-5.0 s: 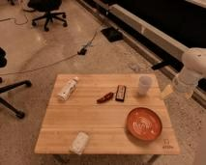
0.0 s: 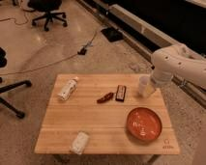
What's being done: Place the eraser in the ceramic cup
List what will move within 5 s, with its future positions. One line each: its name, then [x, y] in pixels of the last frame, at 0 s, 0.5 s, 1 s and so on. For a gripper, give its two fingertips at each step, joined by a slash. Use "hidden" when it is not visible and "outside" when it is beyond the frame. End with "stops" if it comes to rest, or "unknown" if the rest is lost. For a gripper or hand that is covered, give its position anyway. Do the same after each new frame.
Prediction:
robot's right gripper: [162, 85]/[144, 97] [153, 82]/[139, 98] [144, 82]/[132, 99] [135, 82]/[126, 101] [126, 84]/[118, 104] [122, 84]/[115, 105] [121, 83]/[114, 101] [122, 80]/[119, 88] [127, 78]/[127, 80] [132, 76]/[131, 78] [135, 76]/[134, 77]

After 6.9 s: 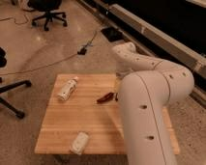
robot's right gripper: [126, 80]/[116, 92] [124, 83]/[112, 93] [128, 83]/[114, 91] [128, 86]/[113, 93] [125, 87]/[111, 95] [125, 86]/[111, 93] [123, 86]/[111, 93] [124, 87]/[112, 93] [125, 87]/[113, 94] [123, 89]/[115, 94] [119, 91]/[119, 91]

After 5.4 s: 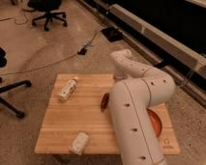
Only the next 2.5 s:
black rectangular eraser: hidden [119, 91] [119, 86] [125, 76] [130, 67] [135, 64]
robot's right gripper: [118, 90]/[118, 91] [117, 87]/[117, 88] [117, 81]/[117, 82] [121, 70]/[120, 70] [129, 65]/[128, 66] [134, 62]/[133, 62]

